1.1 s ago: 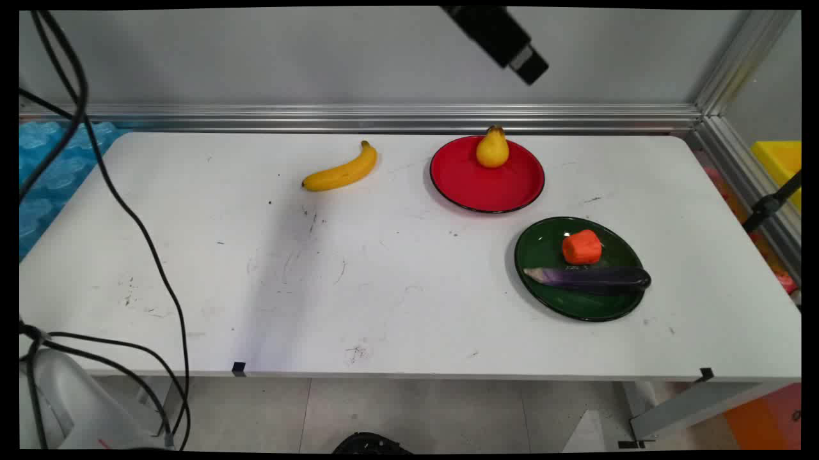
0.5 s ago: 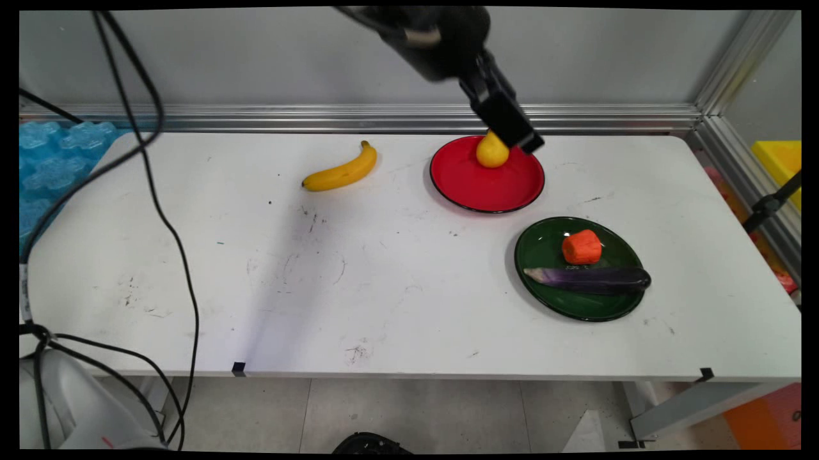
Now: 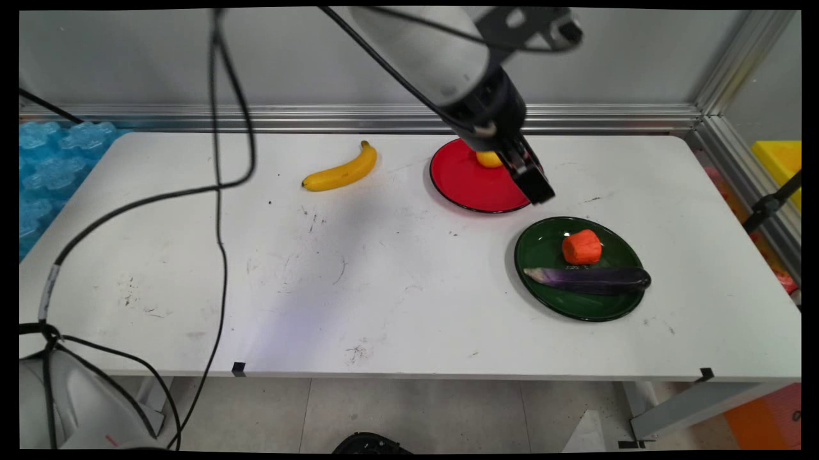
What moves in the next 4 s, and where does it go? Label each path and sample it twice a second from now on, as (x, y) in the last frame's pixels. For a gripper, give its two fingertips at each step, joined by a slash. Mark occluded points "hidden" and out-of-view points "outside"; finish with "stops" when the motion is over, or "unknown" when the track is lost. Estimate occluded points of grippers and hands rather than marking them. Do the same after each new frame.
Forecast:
orange carrot piece: (582, 248) (582, 248) (582, 248) (582, 248) (583, 243) (585, 233) (572, 214) (525, 196) (481, 201)
black robot gripper: (544, 199)/(534, 165) (566, 228)/(555, 192) (585, 255)/(574, 217) (588, 266)/(578, 229) (589, 260)/(581, 230) (589, 246)/(583, 224) (576, 231)/(570, 206) (526, 215)/(523, 190) (480, 218)/(480, 192)

